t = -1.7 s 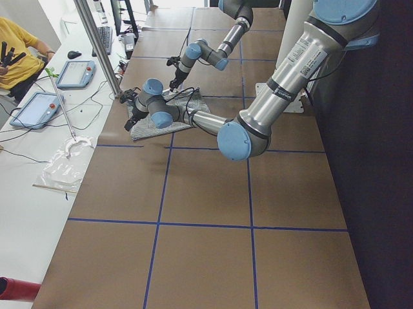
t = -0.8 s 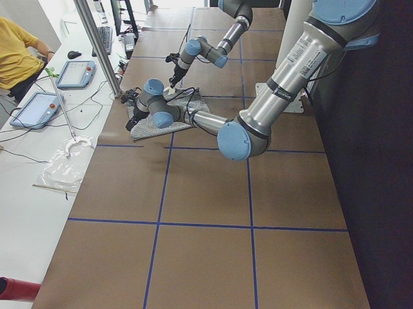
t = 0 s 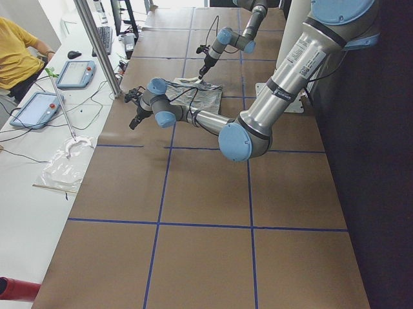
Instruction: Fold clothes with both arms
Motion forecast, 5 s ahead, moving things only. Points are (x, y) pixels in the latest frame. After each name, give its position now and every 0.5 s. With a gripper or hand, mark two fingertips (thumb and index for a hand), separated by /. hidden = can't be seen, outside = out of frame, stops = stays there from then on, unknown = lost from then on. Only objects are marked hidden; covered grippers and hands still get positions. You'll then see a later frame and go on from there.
robot's left gripper: (133, 129)/(143, 119) (135, 129)/(145, 119) (137, 129)/(146, 119) (138, 129)/(147, 119) (138, 130)/(148, 120) (139, 130)/(149, 120) (139, 130)/(149, 120) (140, 130)/(150, 120) (140, 129)/(150, 119) (147, 124)/(156, 113) (176, 116)/(182, 103)
robot's right gripper: (200, 80)/(200, 79) (203, 78)/(206, 73) (215, 82)/(217, 74) (222, 87)/(223, 81) (222, 89)/(222, 84) (220, 86)/(220, 85) (218, 83)/(218, 83) (225, 81)/(225, 81) (229, 79)/(229, 78) (228, 75)/(228, 69) (224, 65)/(223, 60)

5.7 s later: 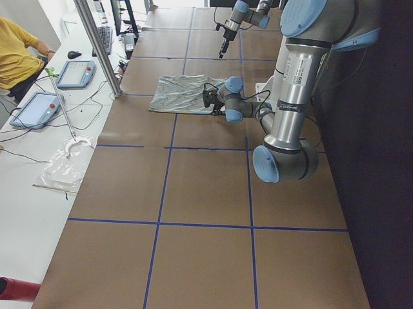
robot's left gripper: (211, 114)/(210, 103) (219, 114)/(217, 105) (224, 115)/(222, 106) (225, 113)/(223, 107) (224, 110)/(224, 109) stops
robot's right gripper: (220, 59)/(220, 56) (220, 59)/(220, 56) (220, 59)/(220, 56) (220, 59)/(220, 56) (219, 59)/(220, 57) (214, 66)/(219, 64) (215, 75)/(221, 72) (216, 83)/(223, 79) (220, 85)/(226, 81) stops

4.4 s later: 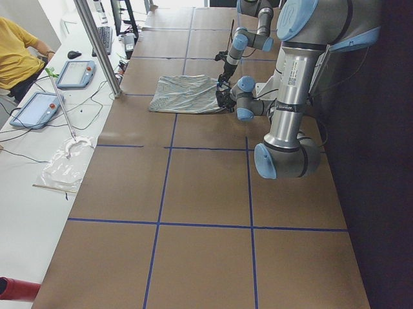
striped shirt: (190, 95) (190, 95) (190, 95) (190, 95) (190, 94) (190, 93) (195, 92) (205, 91) (205, 92) (202, 94) (201, 95)
hand on the left: outside outside outside (10, 68)/(12, 71) outside outside outside (14, 69)/(17, 73) (9, 66)/(11, 70) (3, 64)/(4, 67) outside
robot's left gripper: (224, 107)/(224, 107) (224, 107)/(224, 107) (224, 107)/(224, 106) (224, 107)/(224, 106) (224, 107)/(224, 107) (224, 106)/(224, 105) (228, 93)/(228, 92) (237, 78)/(237, 78) (222, 82)/(221, 81) (206, 84)/(206, 84) (194, 91)/(194, 91)
robot's right gripper: (220, 87)/(226, 83) (220, 88)/(226, 84) (220, 88)/(225, 84) (220, 88)/(225, 84) (221, 87)/(223, 85) (222, 85)/(222, 85) (225, 74)/(225, 74) (235, 63)/(235, 62) (229, 63)/(230, 63) (216, 66)/(216, 66) (204, 73)/(205, 73)

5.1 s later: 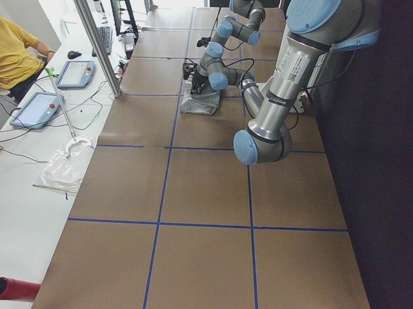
hand on the right: (48, 59)/(50, 61) (48, 59)/(50, 61) (48, 59)/(50, 61) (48, 59)/(50, 61) (48, 59)/(50, 61) (48, 59)/(50, 61) (48, 59)/(50, 61) (48, 59)/(50, 61) (48, 59)/(50, 61) (48, 59)/(50, 61) (33, 42)/(33, 42)
robot's left gripper: (192, 93)/(192, 93) (188, 102)/(188, 102) (187, 103)/(187, 103) (183, 104)/(185, 95) (182, 105)/(186, 93) (182, 106)/(187, 93) (182, 106)/(187, 93) (183, 107)/(187, 95) (184, 111)/(188, 100) (191, 112)/(195, 101) (190, 112)/(194, 101)
robot's right gripper: (203, 74)/(204, 74) (199, 77)/(199, 77) (195, 80)/(195, 80) (192, 82)/(196, 79) (199, 88)/(204, 81) (201, 92)/(204, 83) (191, 90)/(195, 81) (173, 80)/(178, 71) (169, 73)/(173, 64) stops

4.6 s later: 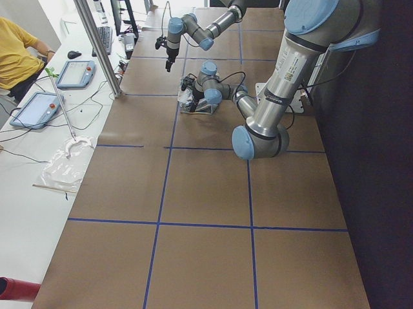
hand on the right: (48, 59)/(50, 61) (31, 40)/(31, 39) (14, 21)/(11, 16) (9, 16)/(5, 10) (15, 26)/(12, 21) (18, 28)/(15, 23) (18, 28)/(15, 23) (18, 27)/(15, 22) stops
robot's left gripper: (191, 112)/(196, 101) (189, 112)/(193, 101) (178, 117)/(181, 106) (164, 119)/(168, 110) (178, 112)/(184, 101) (200, 114)/(204, 103) (202, 117)/(207, 105) (199, 119)/(205, 109) (200, 123)/(206, 112) (195, 119)/(202, 109) (171, 130)/(183, 122)
robot's right gripper: (169, 72)/(174, 64) (169, 72)/(174, 64) (170, 73)/(174, 64) (171, 74)/(175, 65) (172, 73)/(176, 65) (173, 73)/(177, 65) (173, 73)/(177, 65) (173, 73)/(177, 65) (174, 73)/(178, 65) (175, 70)/(178, 62) (184, 49)/(184, 40)

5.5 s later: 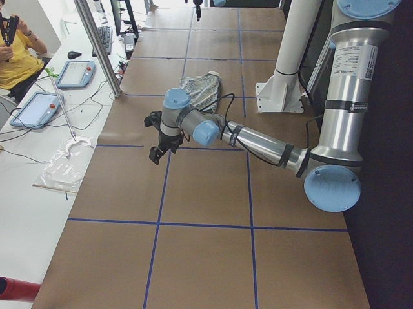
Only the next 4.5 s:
hand on the left: (9, 46)/(13, 51) (9, 46)/(13, 50) (10, 45)/(13, 49) (8, 44)/(12, 48) (9, 44)/(13, 48) (11, 43)/(15, 47) (10, 41)/(16, 46) (10, 39)/(16, 45) (5, 30)/(10, 35) (4, 24)/(9, 27)
robot's left gripper: (157, 165)/(173, 154) (162, 194)/(176, 179) (163, 216)/(174, 196) (168, 223)/(178, 201) (177, 225)/(186, 202) (184, 227)/(192, 204) (181, 224)/(190, 202) (180, 224)/(189, 202) (182, 225)/(191, 203) (182, 227)/(191, 204)
robot's right gripper: (199, 23)/(198, 15) (206, 17)/(206, 10) (211, 12)/(211, 6) (215, 8)/(215, 2) (218, 7)/(218, 1) stops

